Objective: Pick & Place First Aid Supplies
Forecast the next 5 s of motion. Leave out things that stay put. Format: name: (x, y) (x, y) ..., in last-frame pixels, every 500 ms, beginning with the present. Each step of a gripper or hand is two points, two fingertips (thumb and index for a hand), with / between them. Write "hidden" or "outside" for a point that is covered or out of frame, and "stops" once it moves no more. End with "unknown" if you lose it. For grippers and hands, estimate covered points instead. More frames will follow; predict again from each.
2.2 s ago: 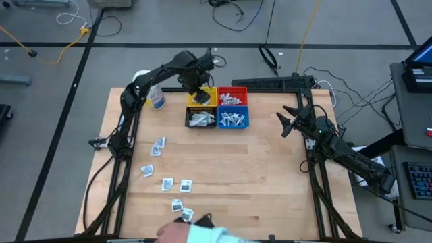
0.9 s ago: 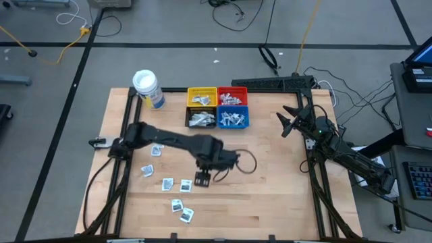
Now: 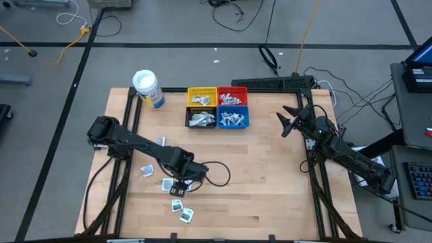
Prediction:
small white packet: (186, 186) hidden hidden hidden hidden hidden hidden hidden hidden hidden (197, 99)
human hand: outside outside outside outside outside outside outside (169, 225)/(152, 212) (184, 217)/(170, 206) (181, 217)/(165, 211) (174, 219)/(155, 218)
robot's left gripper: (186, 174)/(183, 186) (188, 178)/(185, 190) (189, 180)/(187, 188) (186, 180)/(186, 181) (180, 166)/(180, 167) (186, 131)/(186, 132) (174, 103)/(174, 103) (185, 97)/(185, 97) (196, 99)/(196, 99) (195, 95)/(200, 99) (187, 94)/(195, 98)

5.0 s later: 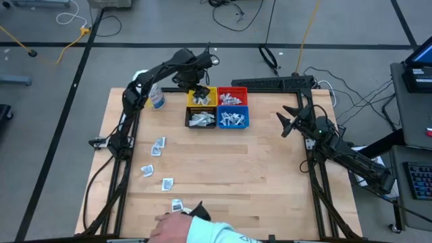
small white packet: (160, 142) (160, 142) (160, 142) (160, 142) (160, 142) (159, 140) (158, 138) (163, 131) (176, 116) (189, 102) (194, 97)
robot's left gripper: (187, 94)/(195, 98) (180, 101)/(188, 106) (161, 119)/(171, 124) (153, 129)/(162, 134) (157, 136)/(166, 141) (159, 139)/(165, 143) (163, 140)/(163, 140) (162, 131)/(162, 131) (175, 115)/(175, 115) (191, 97)/(191, 97) (198, 96)/(198, 96)

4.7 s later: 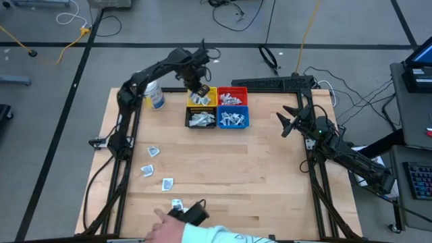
human hand: (175, 221)/(155, 210) (174, 225)/(155, 218) (173, 230)/(154, 226) (172, 234)/(153, 234) outside outside outside outside outside outside outside
robot's left gripper: (196, 94)/(196, 94) (198, 95)/(198, 95) (196, 92)/(202, 96) (194, 94)/(203, 100) (195, 110)/(201, 119) (180, 148)/(186, 158) (164, 171)/(171, 181) (161, 178)/(169, 188) (166, 182)/(171, 188) (170, 178)/(170, 178) (164, 167)/(164, 167)

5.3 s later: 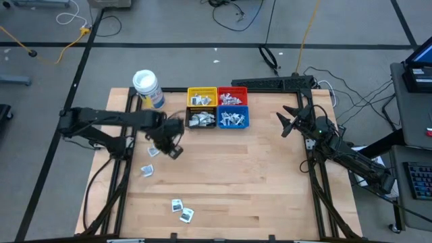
robot's left gripper: (169, 154)/(169, 154) (180, 124)/(181, 124) (195, 99)/(195, 99) (199, 95)/(201, 96) (194, 93)/(203, 98) (193, 104)/(202, 110) (186, 140)/(195, 149) (172, 175)/(181, 184) (165, 195)/(174, 204) (169, 200)/(178, 209) (176, 206)/(176, 207)

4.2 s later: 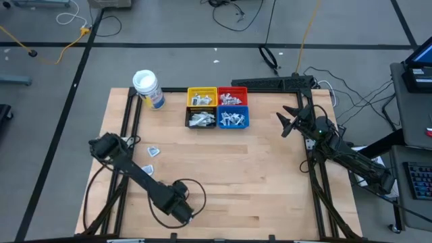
human hand: outside outside outside outside outside outside outside (182, 217)/(169, 203) (176, 224)/(160, 213) (170, 232)/(151, 222) outside
robot's left gripper: (165, 199)/(174, 208) (172, 202)/(179, 209) (175, 206)/(176, 207) (173, 193)/(173, 193) (184, 172)/(184, 172) (186, 128)/(186, 128) (179, 105)/(179, 105) (191, 98)/(191, 98) (192, 96)/(198, 99) (185, 103)/(193, 108) (173, 134)/(181, 140)

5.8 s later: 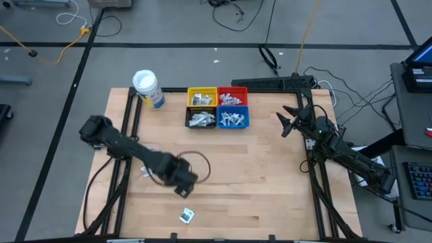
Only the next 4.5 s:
robot's left gripper: (171, 180)/(179, 187) (181, 206)/(189, 214) (182, 208)/(191, 216) (186, 209)/(190, 214) (189, 200)/(189, 201) (191, 181)/(191, 181) (196, 137)/(195, 137) (189, 100)/(189, 100) (199, 90)/(199, 90) (199, 90)/(204, 96)

